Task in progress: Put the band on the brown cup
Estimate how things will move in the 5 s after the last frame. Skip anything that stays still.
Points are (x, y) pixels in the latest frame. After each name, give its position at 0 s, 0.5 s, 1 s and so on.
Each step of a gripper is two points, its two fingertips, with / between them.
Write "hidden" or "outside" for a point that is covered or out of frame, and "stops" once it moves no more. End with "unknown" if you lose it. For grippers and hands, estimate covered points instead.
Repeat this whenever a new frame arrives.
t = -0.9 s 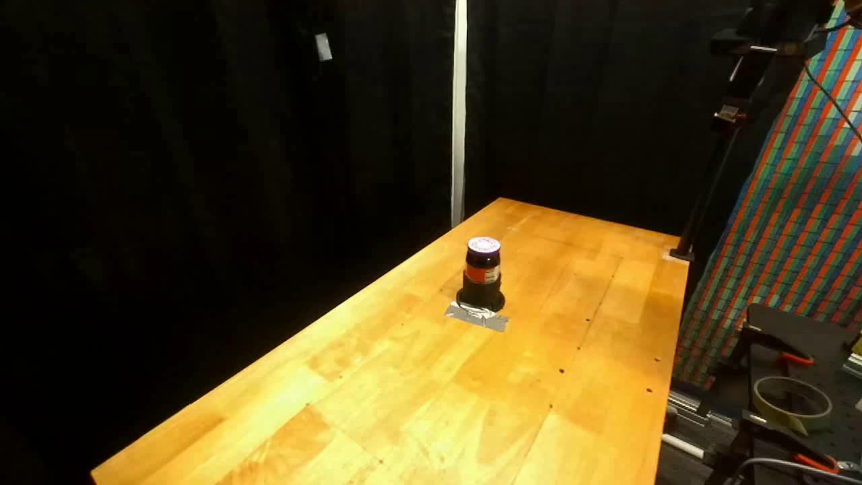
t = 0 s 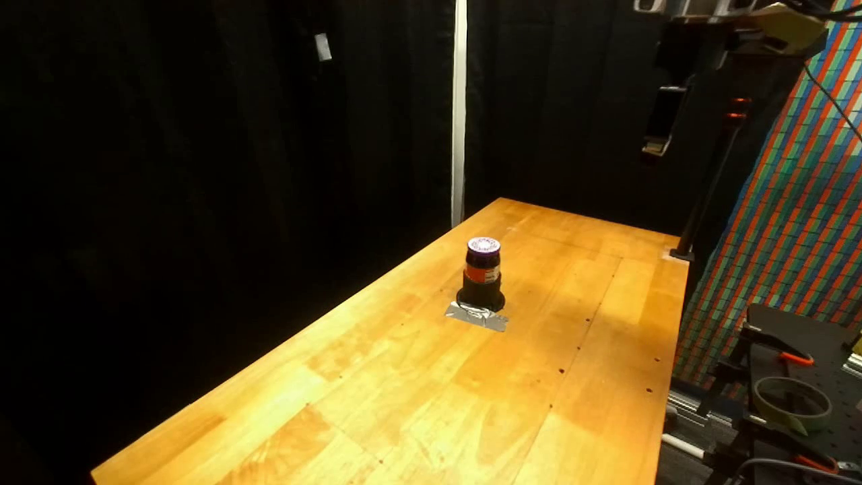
light rubber band: (655, 151) (545, 197) (483, 231) (473, 245) (476, 252) (480, 257) (485, 261) stops
gripper: (656, 144)/(646, 164) (549, 191)/(531, 212) (490, 224)/(470, 243) (481, 237)/(462, 257) (484, 243)/(466, 263) (482, 242)/(463, 261) (495, 251)/(476, 271) (507, 253)/(488, 272) (528, 259)/(513, 276) (520, 269)/(514, 275) (514, 259)/(514, 260)

